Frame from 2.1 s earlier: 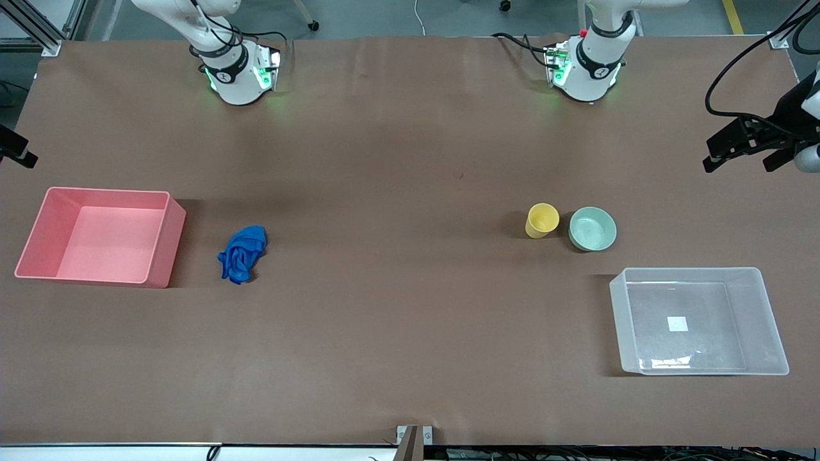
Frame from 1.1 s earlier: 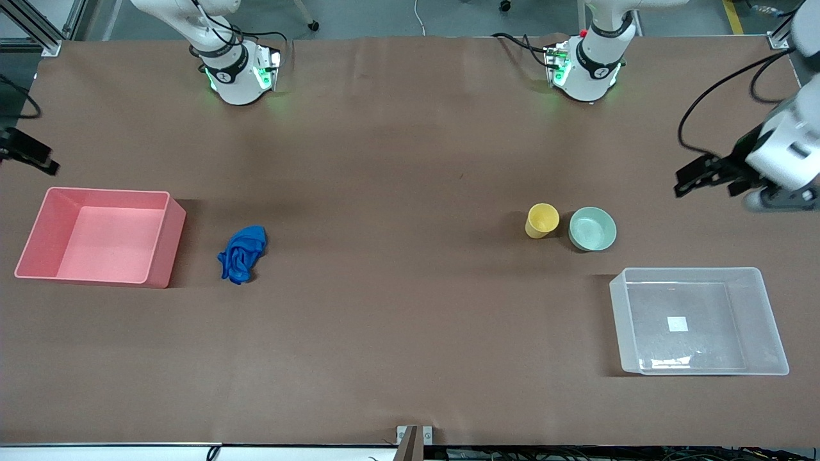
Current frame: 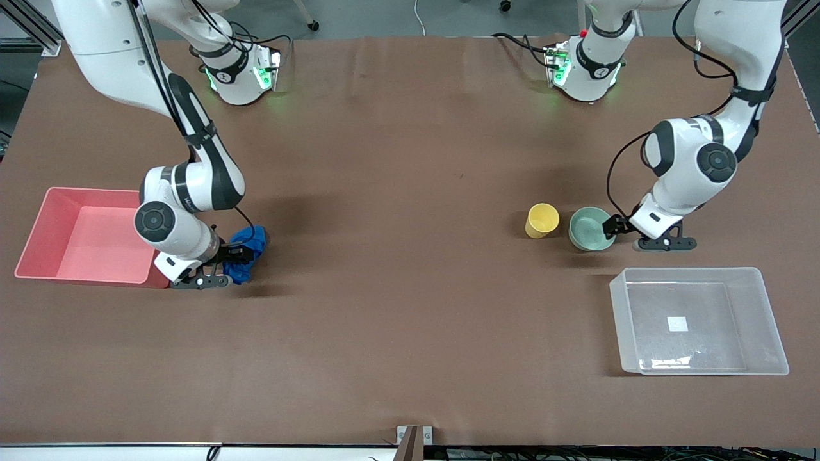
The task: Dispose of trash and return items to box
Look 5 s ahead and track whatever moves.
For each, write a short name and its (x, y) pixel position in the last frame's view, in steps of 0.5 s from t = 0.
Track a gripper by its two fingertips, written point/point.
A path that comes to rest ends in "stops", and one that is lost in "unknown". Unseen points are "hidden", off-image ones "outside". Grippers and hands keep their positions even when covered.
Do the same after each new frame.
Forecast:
blue cloth: (242, 254) (242, 254) (206, 241) (81, 223) (117, 232) (130, 237) stops
pale green bowl: (592, 229) (592, 229) (591, 233) (615, 240) (665, 282) (678, 312) (671, 326) stops
robot's left gripper: (608, 237)/(641, 237) (603, 237)/(624, 238) (607, 236)/(609, 236) (635, 245)/(637, 245) (688, 288)/(689, 288) (704, 319)/(706, 319) (690, 330)/(693, 331) (697, 326)/(728, 330) (667, 269)/(708, 274) (586, 215)/(623, 224) (546, 214)/(579, 223)
robot's right gripper: (214, 262)/(247, 260) (232, 262)/(248, 261) (202, 249)/(208, 249) (69, 232)/(75, 232) (111, 240)/(117, 240) (78, 247)/(109, 247) (45, 212)/(87, 218) outside/(49, 172) (0, 160)/(49, 168) (11, 163)/(62, 168) outside/(48, 167)

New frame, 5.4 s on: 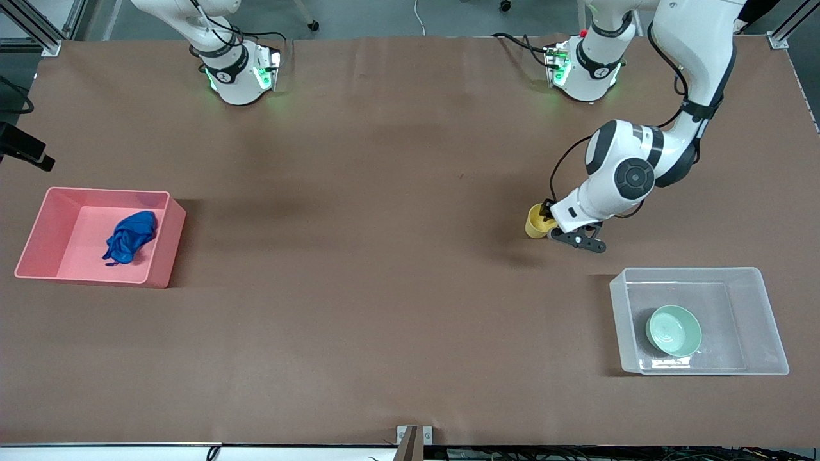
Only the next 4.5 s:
yellow cup: (542, 220) (546, 220) (569, 236) (625, 277) (676, 315) (678, 322) stops
robot's left gripper: (545, 218)/(570, 226) (549, 221)/(551, 221) (583, 233)/(584, 233) (664, 286)/(666, 287) (688, 322)/(690, 322) (690, 325)/(695, 326) (704, 329)/(738, 335) (722, 274)/(774, 278) (711, 189)/(766, 192) (734, 168)/(793, 170)

